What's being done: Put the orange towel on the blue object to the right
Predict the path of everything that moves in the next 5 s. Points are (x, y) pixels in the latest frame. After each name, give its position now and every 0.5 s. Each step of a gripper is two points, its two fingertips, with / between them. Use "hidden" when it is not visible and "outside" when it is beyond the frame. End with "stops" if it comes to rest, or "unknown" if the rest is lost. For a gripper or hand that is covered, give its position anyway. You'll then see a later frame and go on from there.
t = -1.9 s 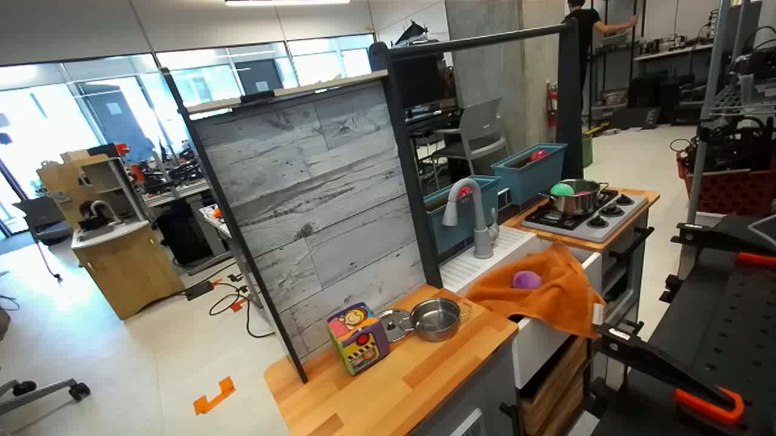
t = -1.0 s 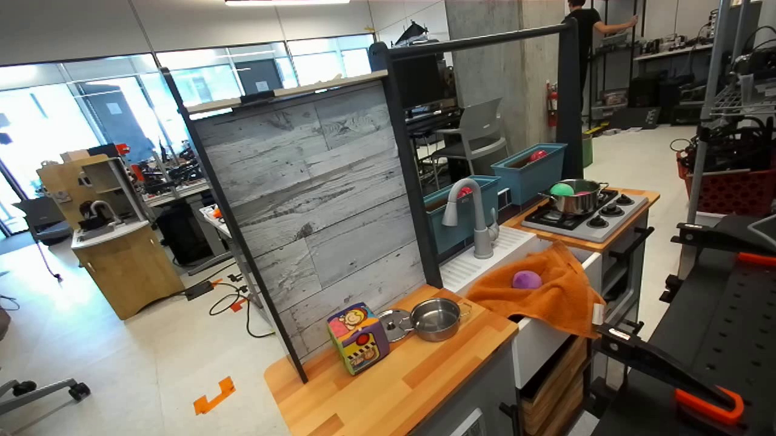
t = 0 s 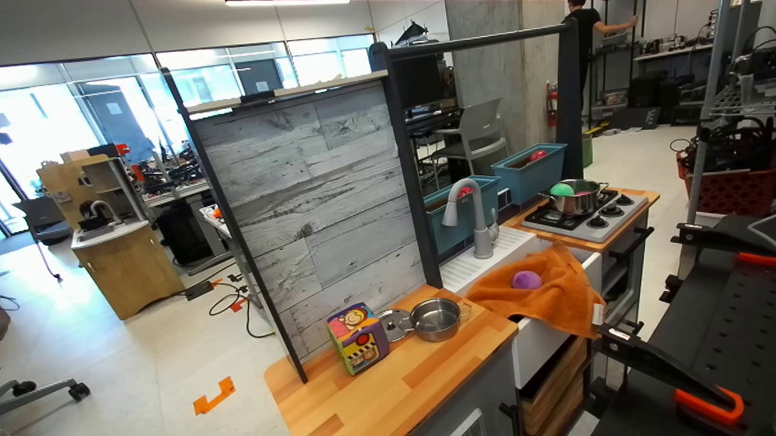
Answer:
gripper: outside outside (626, 32)/(595, 36) (554, 108)/(520, 113) (540, 148)/(507, 152) (553, 181)/(520, 187) (543, 204)/(510, 212) (519, 215)/(486, 226) (532, 229)/(499, 243) (550, 236)/(518, 253) (550, 240)/(521, 259)

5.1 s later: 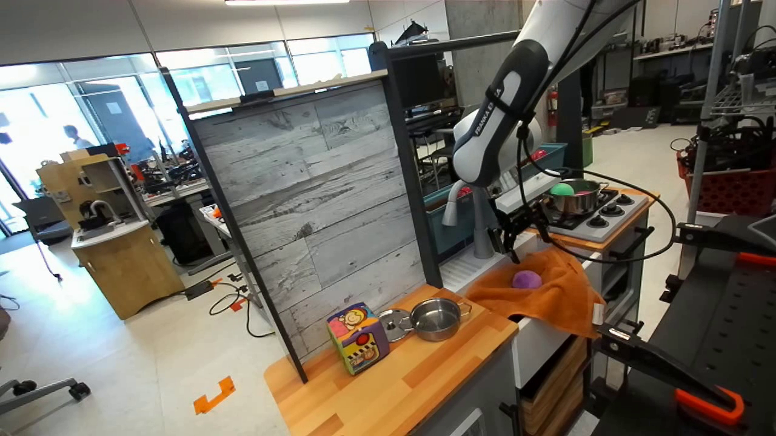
orange towel: (543, 291) (542, 290) (544, 288) (545, 287) (548, 281) (557, 254) (562, 239) (536, 215) (522, 199) (552, 212) (555, 199)
gripper: (547, 242)/(519, 262) (545, 256)/(516, 276) (568, 266)/(538, 288) (567, 277)/(551, 288) (560, 264)/(558, 265) (566, 207)/(565, 208) (566, 187)/(565, 188) (530, 166)/(529, 167) (496, 131)/(495, 132) (528, 148)/(527, 149) (561, 151)/(560, 152)

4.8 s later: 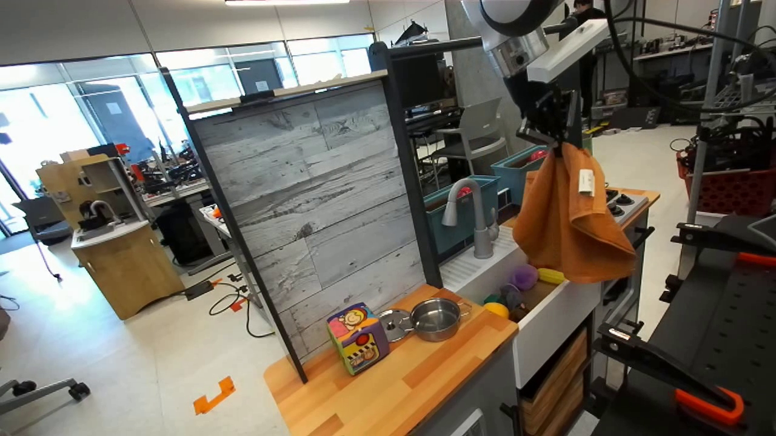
orange towel: (570, 219) (532, 169) (541, 136) (570, 114) (537, 115) (535, 124) (538, 140) (537, 147) (538, 141) (539, 140) (540, 147)
gripper: (564, 153)/(563, 154) (532, 118)/(531, 118) (559, 41)/(557, 42) (575, 62)/(573, 62) (537, 67)/(535, 67) (535, 78)/(534, 78) (547, 114)/(546, 113) (559, 152)/(558, 152) (550, 132)/(549, 132) (547, 114)/(546, 114) (553, 139)/(552, 138)

